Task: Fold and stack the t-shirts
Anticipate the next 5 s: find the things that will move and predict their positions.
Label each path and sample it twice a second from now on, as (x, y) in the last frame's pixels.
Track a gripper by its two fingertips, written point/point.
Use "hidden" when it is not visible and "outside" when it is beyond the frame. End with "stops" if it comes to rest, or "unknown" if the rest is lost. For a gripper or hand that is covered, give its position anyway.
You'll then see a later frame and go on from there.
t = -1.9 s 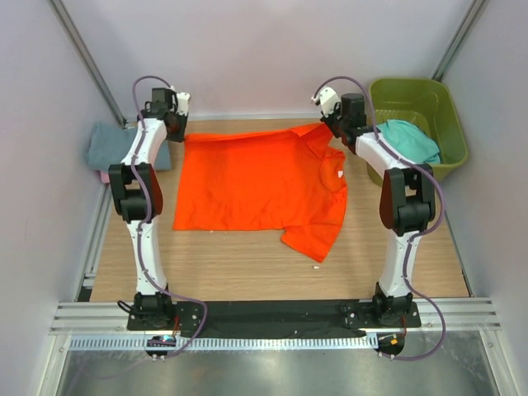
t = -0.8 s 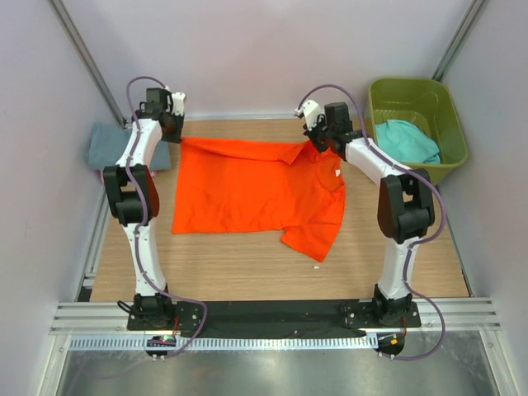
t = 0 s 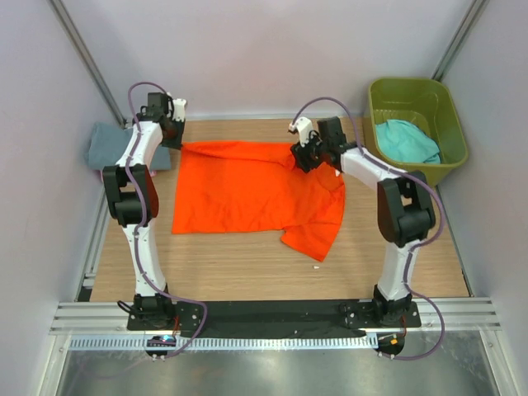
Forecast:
orange t-shirt: (263, 194) (263, 194) (263, 194) (263, 194) (263, 194) (263, 194) (263, 194) (263, 194) (260, 190) (256, 184) (262, 177)
robot's left gripper: (180, 148)/(180, 148) (182, 152)/(182, 152) (182, 153)/(182, 153) (190, 153)/(190, 153) (188, 156)/(188, 156) (188, 155)/(188, 155) (188, 155)/(188, 155) (189, 155)/(189, 155) (185, 146)/(185, 146) (175, 114)/(175, 114) (180, 118)/(180, 118)
robot's right gripper: (297, 166)/(306, 157) (317, 157)/(327, 149) (328, 147)/(334, 148) (319, 168)/(326, 171) (309, 169)/(317, 172) (314, 167)/(321, 168) (316, 169)/(322, 170) (316, 165)/(316, 165) (331, 140)/(331, 140) (337, 134)/(337, 134) (342, 125)/(342, 125)

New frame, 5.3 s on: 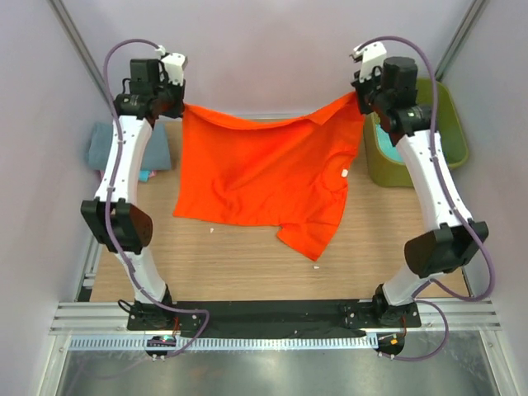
orange t-shirt: (269, 172) (282, 136) (286, 174) (272, 229) (276, 202) (277, 198) (277, 200) (277, 206) stops
robot's left gripper: (183, 107)/(183, 107) (129, 90)/(129, 90) (123, 101)/(123, 101) (187, 171)/(187, 171) (198, 148)/(198, 148) (198, 149)/(198, 149) (193, 149)/(193, 149) (194, 162)/(194, 162) (193, 164)/(193, 164) (193, 170)/(193, 170) (193, 179)/(193, 179)
robot's right gripper: (359, 94)/(359, 94) (434, 86)/(434, 86) (464, 82)/(464, 82) (353, 137)/(353, 137) (330, 119)/(330, 119) (332, 129)/(332, 129) (344, 131)/(344, 131) (342, 156)/(342, 156) (342, 163)/(342, 163) (341, 169)/(341, 169) (342, 177)/(342, 177)

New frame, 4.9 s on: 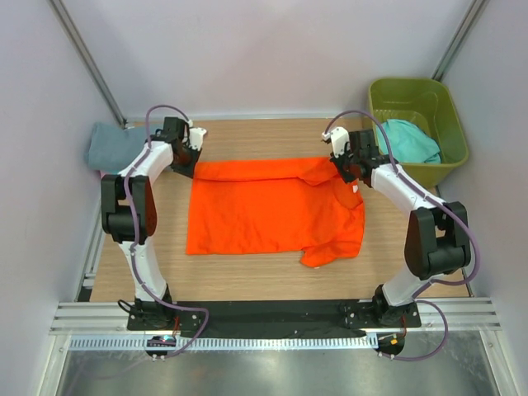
robot's left gripper: (193, 176)/(193, 176) (188, 186)/(194, 188) (193, 165)/(207, 168) (211, 179)/(225, 182) (217, 192)/(231, 195) (218, 194)/(231, 197) (221, 200)/(234, 203) (224, 203)/(237, 206) (224, 195)/(237, 198) (213, 168)/(225, 170) (210, 169)/(223, 171)
robot's right gripper: (342, 173)/(342, 173) (342, 185)/(346, 183) (331, 163)/(339, 156) (313, 179)/(320, 172) (308, 191)/(314, 185) (307, 191)/(313, 184) (310, 187)/(310, 187) (306, 185)/(306, 185) (314, 179)/(321, 173) (336, 170)/(344, 167) (337, 173)/(345, 170)

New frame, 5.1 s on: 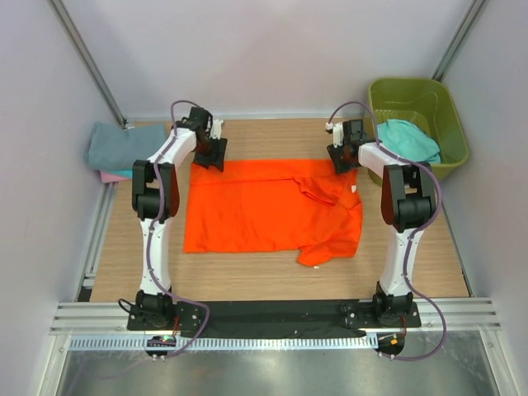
orange t-shirt: (276, 208) (273, 198) (273, 195) (272, 191) stops
robot's left gripper: (209, 168)/(222, 170) (209, 156)/(222, 159) (191, 136)/(213, 142) (198, 203)/(215, 208) (203, 213)/(219, 217) stops
robot's right gripper: (337, 172)/(345, 169) (335, 159)/(343, 156) (344, 136)/(355, 132) (330, 213)/(337, 206) (329, 250)/(332, 242) (319, 247)/(322, 239) (320, 226)/(320, 226) (319, 202)/(322, 196) (328, 212)/(330, 206) (326, 235)/(328, 229) (323, 236)/(325, 228)

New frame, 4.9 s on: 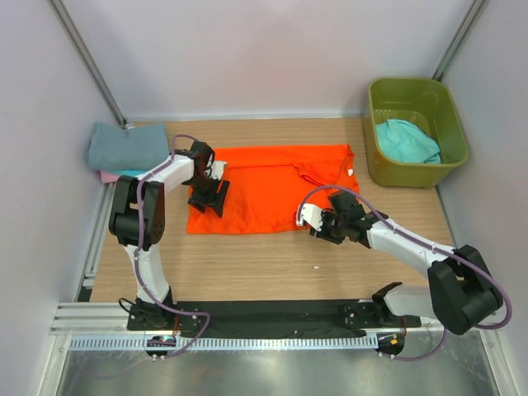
orange t-shirt: (271, 189) (271, 189) (271, 189) (271, 189) (271, 189) (271, 189) (271, 189) (271, 189) (271, 187) (271, 181) (272, 176)
robot's left gripper: (206, 213)/(221, 216) (206, 212)/(221, 216) (206, 213)/(221, 216) (205, 211)/(221, 215) (182, 210)/(194, 211) (180, 227)/(191, 226) (183, 233)/(191, 232) (190, 234)/(190, 234) (188, 224)/(188, 224) (186, 201)/(186, 201) (190, 181)/(190, 181)
robot's right gripper: (323, 236)/(325, 228) (322, 234)/(323, 227) (326, 228)/(326, 228) (329, 207)/(329, 207) (331, 211)/(331, 211) (332, 210)/(332, 210) (333, 209)/(333, 209) (335, 212)/(335, 212) (340, 204)/(340, 204) (343, 187)/(343, 187) (343, 152)/(343, 152)

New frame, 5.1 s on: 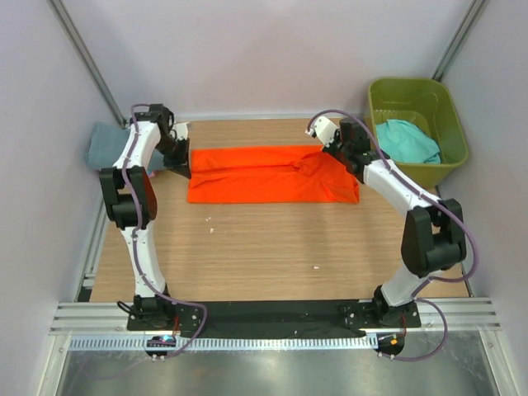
orange t-shirt: (272, 175) (272, 171) (272, 171) (272, 171) (271, 172) (269, 175) (267, 177) (273, 183) (281, 189) (280, 193) (279, 194)
robot's left gripper: (191, 177)/(191, 177) (191, 169)/(191, 169) (186, 156)/(196, 155) (213, 180)/(222, 180) (210, 192)/(219, 194) (218, 221)/(226, 228) (225, 235)/(228, 238) (241, 242)/(241, 242) (279, 259)/(281, 263) (284, 231)/(289, 248) (243, 231)/(249, 245)
robot's right gripper: (342, 148)/(342, 148) (327, 137)/(327, 137) (330, 122)/(340, 115) (318, 163)/(328, 159) (307, 160)/(316, 157) (296, 147)/(306, 144) (294, 146)/(305, 143) (294, 145)/(305, 142) (292, 145)/(302, 143) (309, 116)/(322, 113) (312, 155)/(324, 152)

